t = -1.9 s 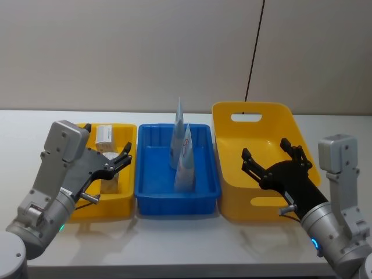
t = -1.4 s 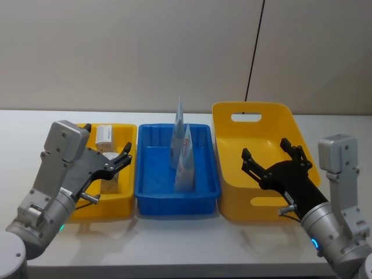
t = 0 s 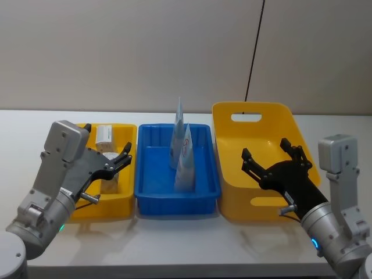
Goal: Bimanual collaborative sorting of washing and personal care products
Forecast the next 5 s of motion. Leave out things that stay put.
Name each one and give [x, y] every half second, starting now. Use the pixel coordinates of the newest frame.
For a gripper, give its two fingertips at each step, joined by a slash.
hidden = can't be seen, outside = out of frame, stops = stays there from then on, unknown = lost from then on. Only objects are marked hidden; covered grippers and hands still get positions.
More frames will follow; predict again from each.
robot's left gripper: [90, 126]/[128, 145] [90, 128]/[128, 146] [92, 142]/[128, 159] [93, 156]/[129, 172] [95, 161]/[130, 176] [90, 161]/[125, 174] [92, 157]/[126, 169] [94, 156]/[128, 167] [94, 154]/[127, 165] [93, 157]/[127, 168] [95, 159]/[124, 169]

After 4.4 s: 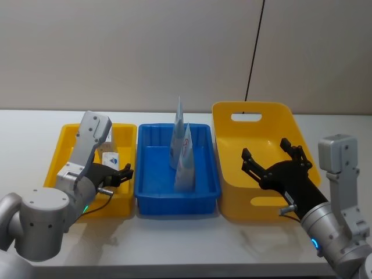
white soap box with blue logo: [110, 173] [109, 173] [109, 172] [109, 171] [110, 169] [110, 168] [111, 160] [115, 142] [118, 124] [133, 134] [150, 152]
robot's left gripper: [93, 156]/[127, 167] [94, 159]/[125, 169] [101, 161]/[117, 166] [103, 162]/[115, 166] [103, 162]/[115, 166] [103, 162]/[115, 166] [104, 151]/[116, 155] [102, 122]/[114, 129] [111, 105]/[122, 113] [133, 107]/[142, 116] [154, 122]/[162, 133]

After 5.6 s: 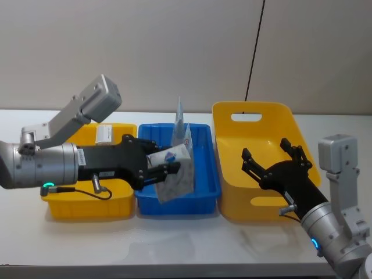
white soap box with blue logo: [171, 173] [177, 186] [182, 199] [185, 206] stops
robot's left gripper: [173, 154]/[178, 167] [181, 171]/[184, 184] [185, 181]/[188, 196] [187, 185]/[189, 199] stops
robot's right gripper: [245, 150]/[283, 139] [245, 150]/[283, 139] [245, 150]/[283, 139] [245, 150]/[283, 139] [245, 152]/[283, 141] [242, 170]/[277, 152] [237, 197]/[266, 170] [231, 223]/[252, 186] [219, 243]/[231, 198] [208, 242]/[218, 196] [198, 234]/[208, 188]

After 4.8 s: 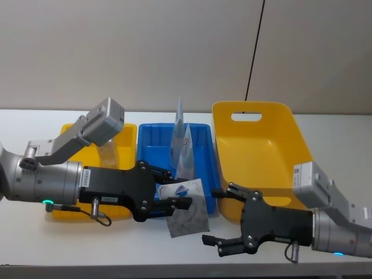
white soap box with blue logo: [185, 208] [184, 207] [184, 206] [183, 205] [183, 202] [183, 200] [189, 203] [203, 198] [225, 176] [250, 145] [273, 122]
robot's left gripper: [187, 186]/[189, 201] [187, 186]/[189, 201] [187, 186]/[189, 201] [187, 186]/[189, 201] [187, 186]/[189, 200] [188, 179]/[192, 210] [186, 174]/[191, 216] [186, 174]/[191, 216] [185, 173]/[191, 215] [176, 165]/[185, 203] [167, 153]/[184, 184]
robot's right gripper: [202, 237]/[212, 191] [192, 231]/[201, 186] [183, 227]/[192, 184] [180, 221]/[187, 188] [181, 214]/[185, 195] [181, 212]/[185, 196] [185, 216]/[189, 200] [201, 215]/[206, 200] [218, 190]/[226, 178] [242, 156]/[253, 147] [265, 131]/[278, 124]

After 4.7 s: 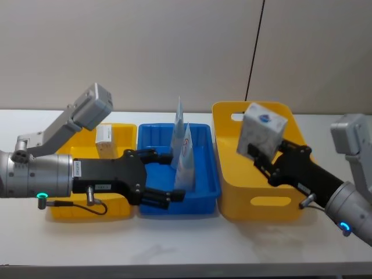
white soap box with blue logo: [261, 133] [281, 115] [285, 112] [281, 117] [278, 126] [273, 133] [271, 134] [264, 148] [237, 170] stops
robot's left gripper: [172, 159]/[183, 194] [165, 151]/[184, 180] [151, 148]/[176, 173] [126, 144]/[155, 167] [114, 141]/[144, 166] [111, 141]/[141, 165] stops
robot's right gripper: [252, 144]/[264, 137] [270, 125]/[283, 120] [274, 123]/[288, 119] [271, 127]/[285, 125] [268, 136]/[281, 133] [264, 143]/[277, 140] [262, 144]/[275, 141] [258, 144]/[276, 141] [250, 146]/[283, 141] stops

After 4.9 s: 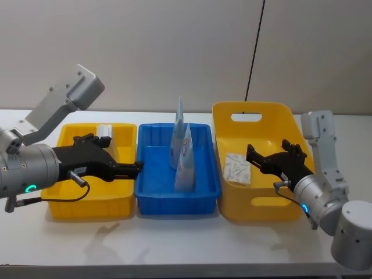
robot's right gripper: [250, 146]/[284, 140] [249, 146]/[283, 140] [236, 151]/[268, 142] [217, 157]/[249, 145] [197, 164]/[228, 148] [187, 162]/[219, 147] [178, 163]/[211, 149] [175, 161]/[207, 149] [172, 157]/[204, 145] [174, 155]/[198, 146] [181, 152]/[191, 148]

